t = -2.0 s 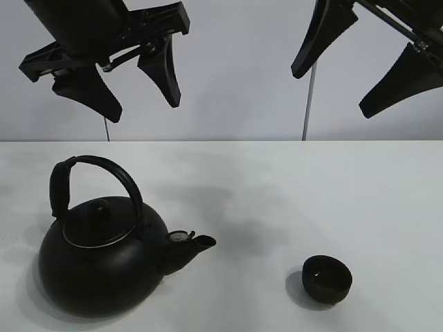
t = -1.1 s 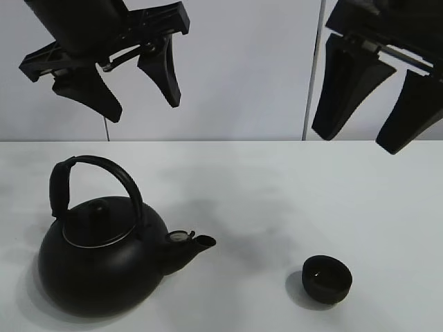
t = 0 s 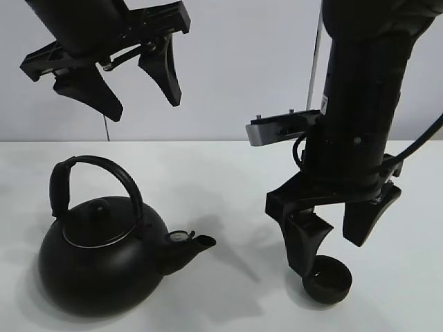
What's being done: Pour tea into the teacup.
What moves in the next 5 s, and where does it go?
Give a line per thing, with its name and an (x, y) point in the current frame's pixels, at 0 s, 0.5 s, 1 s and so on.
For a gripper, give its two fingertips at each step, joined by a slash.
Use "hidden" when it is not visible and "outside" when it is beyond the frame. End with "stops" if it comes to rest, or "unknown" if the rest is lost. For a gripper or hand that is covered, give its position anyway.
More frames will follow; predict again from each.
small black teacup: (327, 279) (327, 279) (327, 279) (323, 275) (281, 226) (250, 230) (241, 246) (242, 251) (243, 257) stops
right gripper: (302, 275)/(355, 243) (301, 302)/(353, 270) (298, 306)/(348, 277) (303, 293)/(334, 281) (258, 239)/(293, 230) (225, 242)/(259, 237) (219, 258)/(251, 254) (221, 263)/(257, 258) (222, 270)/(260, 263) (215, 262)/(258, 257) (222, 239)/(268, 238)

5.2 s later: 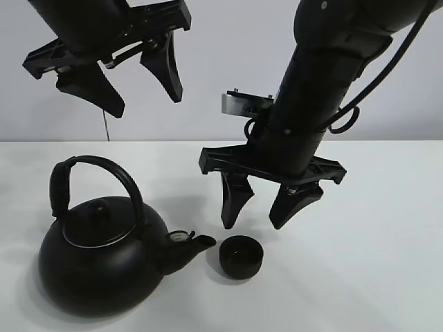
left gripper: (120, 115)/(179, 101) (120, 115)/(179, 101) (120, 115)/(179, 101) (120, 115)/(179, 101) (120, 115)/(179, 101) (122, 113)/(180, 99) (126, 107)/(183, 91) (123, 99)/(171, 85) (104, 102)/(132, 91) (84, 104)/(94, 98) (70, 128)/(67, 124)
right gripper: (228, 227)/(276, 227) (260, 165)/(312, 169) (336, 104)/(394, 116) (340, 92)/(397, 110) (343, 80)/(399, 104) (340, 74)/(395, 101) stops

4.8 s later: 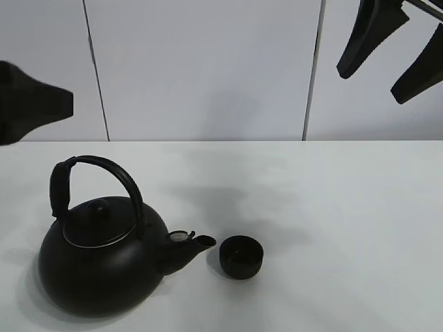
black teapot: (111, 246) (111, 246) (111, 246) (111, 246) (110, 246) (110, 245) (123, 242) (145, 233) (167, 203) (173, 182) (164, 192)
left gripper: (71, 106)/(68, 102) (75, 160)/(68, 157) (82, 182)/(69, 178) (76, 194)/(63, 189) (78, 188)/(66, 184) (79, 183)/(70, 178) (91, 178)/(83, 174) (111, 168)/(103, 163) (138, 135)/(131, 131) (150, 117)/(143, 112) (145, 130)/(138, 125)

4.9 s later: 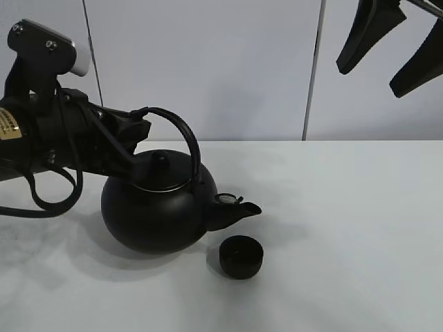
black teapot: (166, 193) (151, 189) (147, 193) (143, 196) (141, 198) (141, 198) (141, 199) (134, 209) (122, 226) (120, 232) (119, 233)
left gripper: (147, 131)/(141, 126) (134, 127)/(127, 123) (134, 131)/(128, 126) (135, 135)/(128, 129) (135, 136)/(129, 131) (135, 136)/(129, 131) (121, 140)/(115, 134) (91, 156)/(84, 151) (78, 172)/(70, 168) (86, 170)/(77, 166) (102, 130)/(94, 125)

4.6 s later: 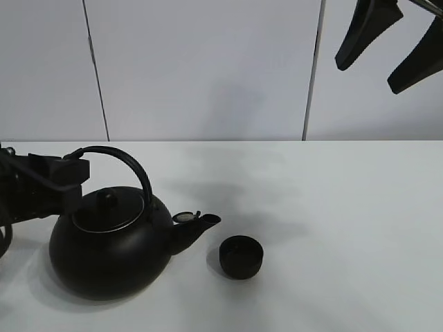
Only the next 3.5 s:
left gripper: (87, 170)/(78, 166) (105, 120)/(97, 114) (123, 71)/(117, 63) (127, 52)/(131, 42) (112, 73)/(138, 62) (99, 93)/(145, 80) (109, 89)/(162, 69) (118, 84)/(179, 59)

